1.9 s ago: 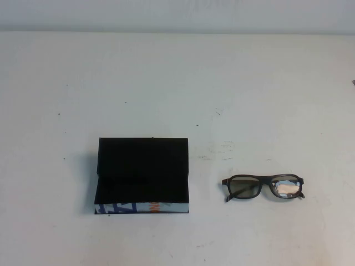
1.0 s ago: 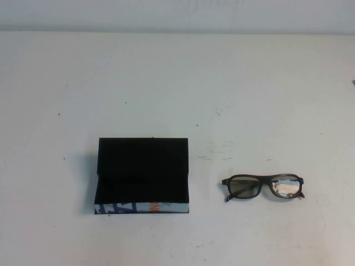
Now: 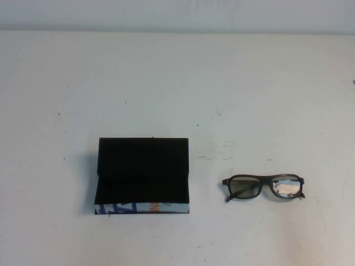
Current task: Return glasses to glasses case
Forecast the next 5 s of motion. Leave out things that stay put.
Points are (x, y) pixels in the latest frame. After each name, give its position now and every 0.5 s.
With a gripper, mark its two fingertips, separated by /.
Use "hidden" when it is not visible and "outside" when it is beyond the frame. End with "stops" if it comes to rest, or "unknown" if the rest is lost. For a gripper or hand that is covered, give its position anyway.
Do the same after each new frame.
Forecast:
robot's right gripper: outside (346, 209)/(346, 209) (317, 187)/(317, 187) (280, 185)/(280, 184) (273, 189)/(270, 170) (267, 192)/(264, 173) (267, 195)/(264, 176) (266, 194)/(263, 177) (267, 196)/(264, 178) (266, 199)/(264, 182) (270, 196)/(269, 189)

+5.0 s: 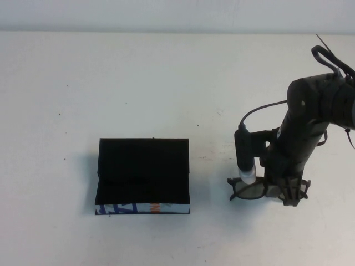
black sunglasses: (269, 189) (262, 190) (158, 176) (144, 188) (144, 192) (144, 194) (145, 197) (144, 192) stops
robot's right gripper: (270, 196)/(269, 189) (262, 196)/(261, 192) (159, 177)/(159, 173) (144, 188)/(144, 184) (144, 196)/(143, 193) (146, 197)/(145, 193) (145, 199)/(145, 187) (149, 164)/(152, 151) (204, 169)/(204, 169) (195, 169)/(195, 169) (190, 174)/(190, 174)

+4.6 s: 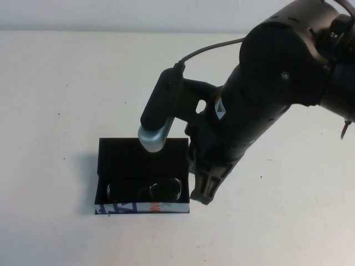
black glasses case: (143, 176) (143, 176) (143, 176) (143, 176) (143, 178) (144, 178) (144, 181) (144, 182) (144, 181) (143, 184) (143, 189)
robot's left gripper: outside outside (84, 228)/(84, 228) (140, 221)/(140, 221) (143, 222)/(143, 222) (143, 221)/(143, 221) stops
robot's right gripper: (195, 169)/(195, 169) (189, 175)/(189, 175) (196, 163)/(196, 163) (190, 133)/(190, 133) (172, 125)/(172, 125) (157, 126)/(157, 126) (147, 125)/(147, 125) (148, 135)/(148, 135) (147, 135)/(147, 135) (145, 134)/(146, 134) (146, 156)/(146, 156)

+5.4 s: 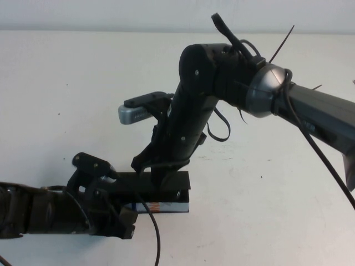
robot's left gripper: (140, 219)/(140, 219) (140, 222)/(140, 222) (144, 230)/(144, 230) (147, 185)/(147, 185) (37, 168)/(37, 168) outside outside outside outside stops
robot's right gripper: (157, 182)/(157, 182) (164, 196)/(164, 196) (164, 198)/(164, 197) (182, 143)/(182, 143) (319, 201)/(319, 201) (327, 230)/(327, 230) (316, 231)/(316, 231) (353, 202)/(353, 202) outside outside outside

